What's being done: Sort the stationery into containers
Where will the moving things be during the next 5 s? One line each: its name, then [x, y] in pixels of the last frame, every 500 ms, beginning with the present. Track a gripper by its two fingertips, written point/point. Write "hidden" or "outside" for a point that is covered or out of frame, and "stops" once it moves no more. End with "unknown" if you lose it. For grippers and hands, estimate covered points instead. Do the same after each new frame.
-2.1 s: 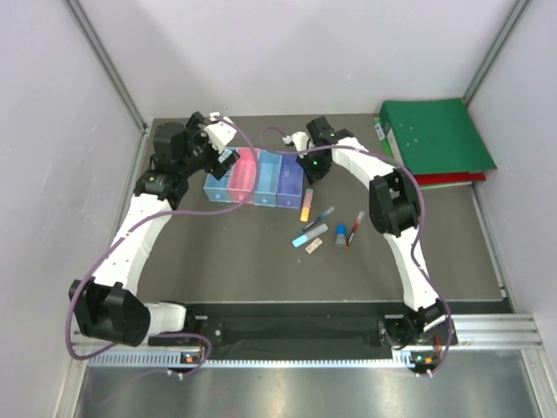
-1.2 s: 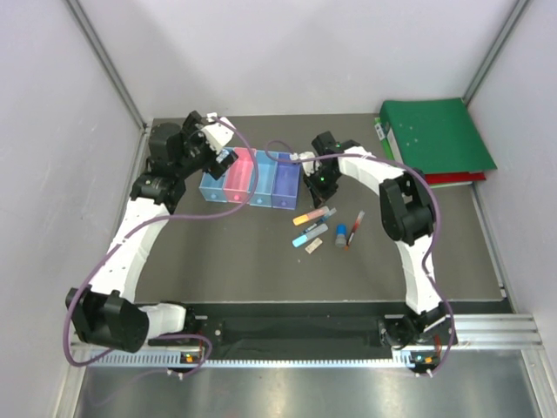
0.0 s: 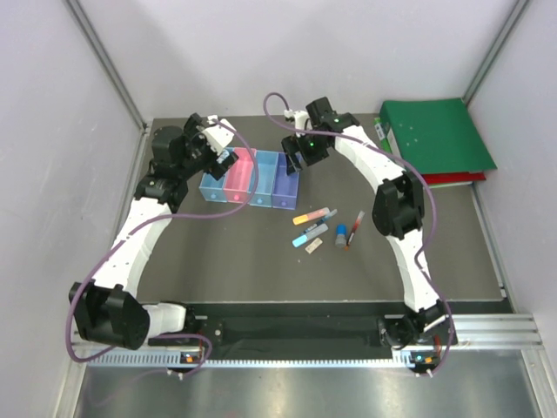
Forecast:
four-compartment organizer: [251, 178] [251, 178] [271, 187] [285, 185] [294, 178] [310, 171] stops
round blue patterned jar: [221, 160] [221, 160] [241, 194] [251, 194] [257, 180] [274, 169] stops
robot's left gripper: [207, 131]/[231, 155] [206, 131]/[230, 155] [207, 130]/[231, 154] [207, 131]/[231, 155] [208, 131]/[231, 155] [209, 128]/[233, 153] [211, 127]/[234, 152] [215, 134]/[236, 161] [217, 158]/[235, 187] stops
robot's right gripper: [288, 174]/[306, 165] [294, 177]/[304, 172] [308, 165]/[308, 165] [323, 160]/[323, 160] [337, 162]/[337, 162] [358, 162]/[358, 162] [356, 165]/[369, 162] [345, 152]/[367, 140] [319, 210]/[333, 189] [309, 225]/[321, 206] [307, 241]/[323, 220]

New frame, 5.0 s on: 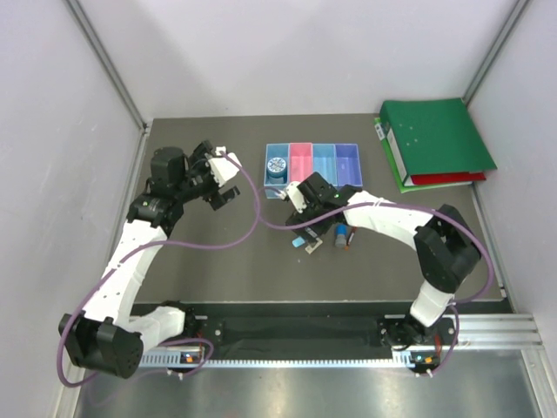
robot's left gripper: [218, 159]/[235, 188] [218, 156]/[235, 186] [219, 155]/[236, 186] [219, 156]/[235, 186] [219, 155]/[235, 186] [219, 154]/[236, 185] [221, 155]/[237, 185] [217, 148]/[234, 178] [212, 146]/[231, 176] stops
robot's right gripper: [307, 240]/[323, 220] [310, 256]/[326, 238] [304, 253]/[316, 239] [305, 250]/[319, 236] [308, 248]/[317, 238] [314, 249]/[322, 238] [309, 233]/[317, 221] [295, 200]/[303, 187] [282, 175]/[290, 162] [277, 159]/[286, 148] [273, 149]/[283, 138]

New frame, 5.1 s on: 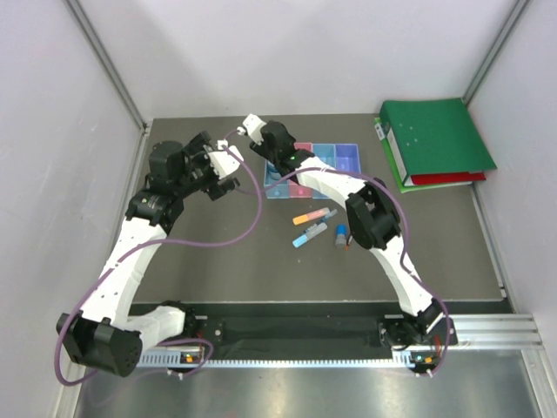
robot's left gripper: [212, 147]/[231, 176] [214, 145]/[233, 174] [215, 144]/[234, 174] [215, 144]/[234, 174] [215, 144]/[235, 174] [248, 156]/[260, 187] [244, 163]/[258, 193] [240, 176]/[253, 204] [235, 180]/[249, 208] [232, 179]/[246, 207] [222, 161]/[239, 190]
robot's right gripper: [272, 147]/[281, 136] [276, 158]/[285, 147] [271, 170]/[280, 159] [266, 178]/[275, 165] [265, 180]/[279, 161] [303, 204]/[312, 179] [318, 220]/[318, 197] [311, 227]/[310, 210] [304, 227]/[302, 212] [301, 226]/[299, 214] [301, 218]/[301, 217]

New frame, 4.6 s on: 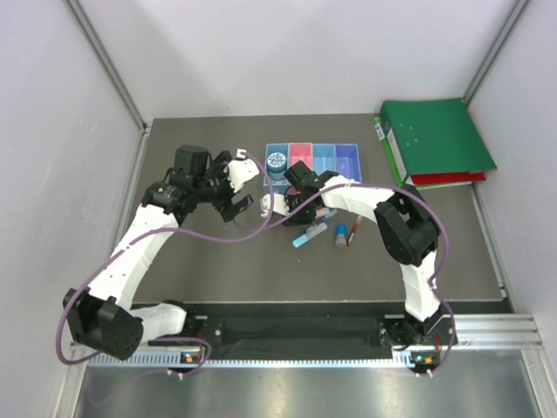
orange highlighter: [312, 215] [318, 204] [324, 194] [334, 164] [344, 154] [346, 165] [348, 168] stops
robot's left gripper: [231, 178]/[246, 206] [221, 161]/[239, 189] [204, 152]/[230, 175] [234, 173]/[249, 201] [281, 195]/[279, 224] [296, 203]/[291, 231] [303, 223]/[299, 247] [305, 234]/[304, 252] [298, 233]/[301, 250] [303, 238]/[304, 239] [296, 235]/[297, 240]
robot's right gripper: [301, 226]/[299, 214] [301, 218]/[301, 216] [312, 197]/[312, 195] [323, 154]/[324, 152] [340, 143]/[342, 143] [343, 151]/[345, 151] [338, 160]/[352, 157] [343, 138]/[360, 133] [356, 112]/[375, 107] [356, 116]/[375, 110] [350, 137]/[372, 126]

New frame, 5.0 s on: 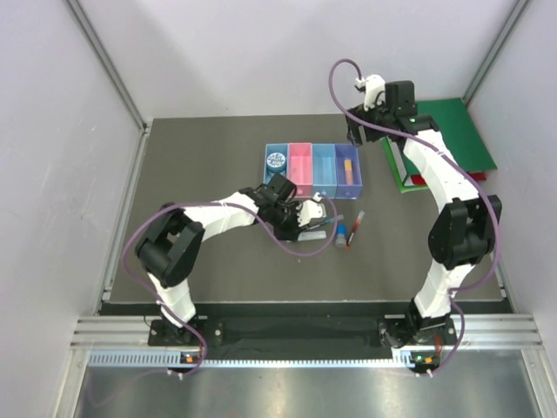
light blue highlighter: [306, 236] [310, 219] [314, 201] [319, 203] [322, 199] [325, 189] [338, 157] hidden hidden hidden hidden
robot's left gripper: [296, 235]/[297, 240] [296, 202]/[296, 208] [303, 195]/[301, 201] [309, 195]/[307, 200] [311, 191]/[310, 197] [307, 183]/[301, 213] [293, 190]/[293, 221] [294, 189]/[295, 220] [301, 194]/[305, 220] [303, 210]/[306, 229] [307, 215]/[309, 229]
robot's right gripper: [350, 137]/[372, 126] [340, 160]/[352, 149] [328, 189]/[333, 180] [317, 200]/[320, 191] [321, 202]/[321, 202] [319, 200]/[319, 199] [338, 157]/[339, 157] [352, 162]/[354, 162] [346, 163]/[358, 158] [365, 126]/[382, 119] [377, 116]/[395, 109]

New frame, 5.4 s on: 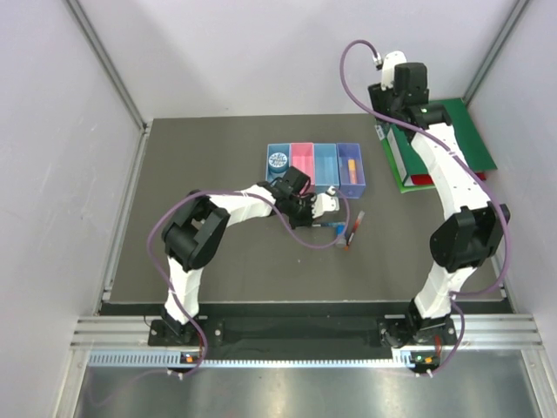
blue pen: [325, 225] [319, 193] hidden hidden hidden hidden [303, 172] stops
robot's left gripper: [311, 226]/[311, 226] [309, 205]/[309, 205] [306, 160]/[306, 160] [300, 168]/[300, 168] [293, 174]/[296, 175] [287, 164]/[307, 172] [286, 146]/[306, 161] [277, 135]/[297, 155] [277, 130]/[296, 151] [275, 125]/[295, 146] [274, 131]/[293, 152]
robot's right gripper: [382, 111]/[400, 105] [380, 131]/[397, 126] [377, 142]/[394, 137] [378, 140]/[394, 135] [379, 138]/[396, 133] [369, 171]/[389, 167] [359, 205]/[378, 203] [355, 218]/[370, 217] [358, 221]/[364, 221] [360, 218]/[360, 218] [358, 205]/[358, 205]

